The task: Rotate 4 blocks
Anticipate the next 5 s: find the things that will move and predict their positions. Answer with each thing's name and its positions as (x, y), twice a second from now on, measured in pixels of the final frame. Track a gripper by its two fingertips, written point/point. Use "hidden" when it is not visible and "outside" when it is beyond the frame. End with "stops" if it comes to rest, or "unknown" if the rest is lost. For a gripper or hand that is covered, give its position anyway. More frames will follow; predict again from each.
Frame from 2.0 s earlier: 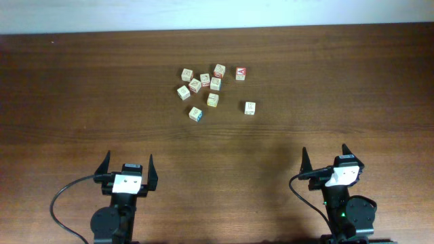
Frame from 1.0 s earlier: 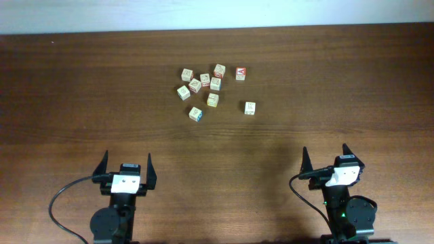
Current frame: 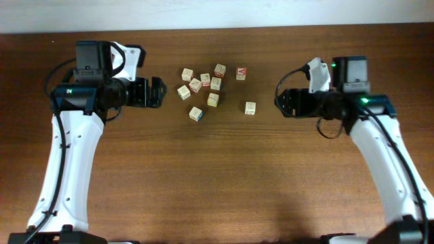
wooden block with yellow side: (250, 108) hidden (261, 134) (260, 145) (260, 145) (260, 145) (260, 145) (260, 145) (260, 145) hidden hidden
yellowish wooden letter block: (213, 100) (213, 100) (213, 100) (213, 100) (213, 100) hidden hidden (243, 150) stops
robot's left gripper: (126, 88)/(161, 89) (115, 95)/(150, 90) stops
robot's right gripper: (274, 101)/(298, 101) (246, 101)/(257, 102) (261, 141)/(267, 142) (254, 139)/(265, 140) (234, 100)/(250, 99) (203, 93)/(218, 94) (229, 121)/(237, 121) (237, 143)/(251, 144) (193, 102)/(209, 102) (188, 107)/(202, 107) (217, 152)/(228, 150)

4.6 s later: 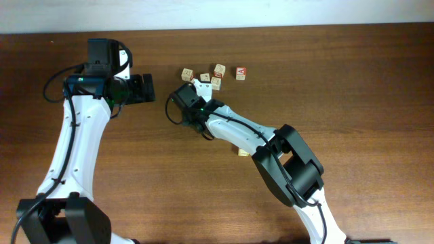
wooden block with blue side: hidden hidden (225, 151) (225, 151) (226, 151) (231, 152) stops
wooden block with red A: (241, 73) (241, 74) (241, 74) hidden (203, 149) (215, 150) (220, 150) (224, 150) stops
robot's right gripper: (195, 113)/(205, 113) (219, 152)/(231, 150) (229, 62)/(246, 61) (240, 66)/(247, 65) (207, 149)/(213, 148) (201, 133)/(206, 131) (220, 150)/(220, 150) (249, 131)/(249, 131) (261, 133)/(261, 133) (257, 142)/(257, 142) (261, 150)/(262, 150)

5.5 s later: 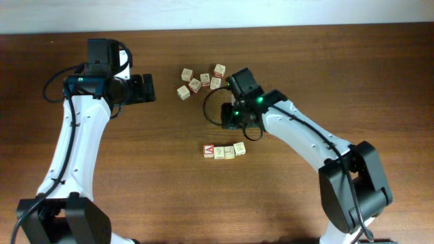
robot's right gripper: (225, 119)/(225, 119) (206, 141)/(206, 141) (237, 130)/(237, 130) (237, 140)/(238, 140) (250, 138)/(250, 138) (221, 128)/(221, 128) (204, 140)/(204, 140) (205, 144)/(205, 143) (194, 149)/(195, 149) (202, 132)/(202, 132) (205, 145)/(205, 145)

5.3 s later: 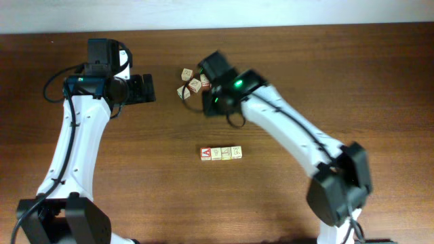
wooden block with yellow side: (236, 152) (236, 152) (236, 152) (237, 152) (238, 152) (236, 151) (229, 149) (216, 146) (203, 142) (199, 141) (193, 138)
yellowish wooden letter block: (226, 153) (226, 153) (226, 153) (227, 153) (228, 153) (226, 152) (221, 150) (211, 148) (202, 146) (198, 143) (194, 142)
wooden block with blue side: (216, 154) (216, 154) (216, 154) (217, 154) (218, 153) (216, 152) (212, 150) (206, 149) (201, 148) (197, 146) (194, 145)
wooden block with red A: (205, 154) (205, 154) (205, 154) (207, 154) (208, 153) (206, 152) (203, 150) (202, 150) (201, 150) (196, 148) (195, 148)
robot's left gripper: (115, 95)/(149, 90) (134, 93)/(164, 88) (172, 124)/(172, 124) (199, 154)/(199, 154) (200, 153)/(200, 153) (201, 152)/(201, 152) (193, 150)/(193, 150) (189, 151)/(189, 151) (195, 154)/(195, 154) (188, 154)/(188, 154) (181, 155)/(181, 155)
robot's right gripper: (216, 103)/(218, 103) (286, 89)/(292, 89) (266, 118)/(266, 118) (252, 144)/(252, 144) (248, 152)/(248, 152) (245, 152)/(245, 152) (235, 146)/(235, 146) (227, 142)/(227, 142) (202, 144)/(202, 144) (200, 140)/(200, 140) (191, 138)/(191, 138)

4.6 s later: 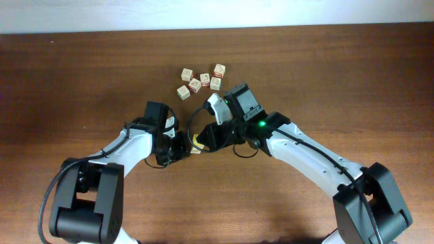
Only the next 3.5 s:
robot's left gripper: (187, 155)/(187, 155) (181, 155)/(181, 155) (181, 155)/(181, 155) (116, 109)/(126, 108) (74, 142)/(121, 135) (74, 142)/(121, 135) (74, 141)/(121, 135) (91, 144)/(134, 143)
robot's right gripper: (199, 141)/(199, 141) (190, 138)/(191, 138) (191, 138)/(193, 137) (275, 101)/(290, 97) (284, 120)/(323, 112) (300, 141)/(338, 129) (293, 153)/(327, 142) (293, 153)/(328, 143)

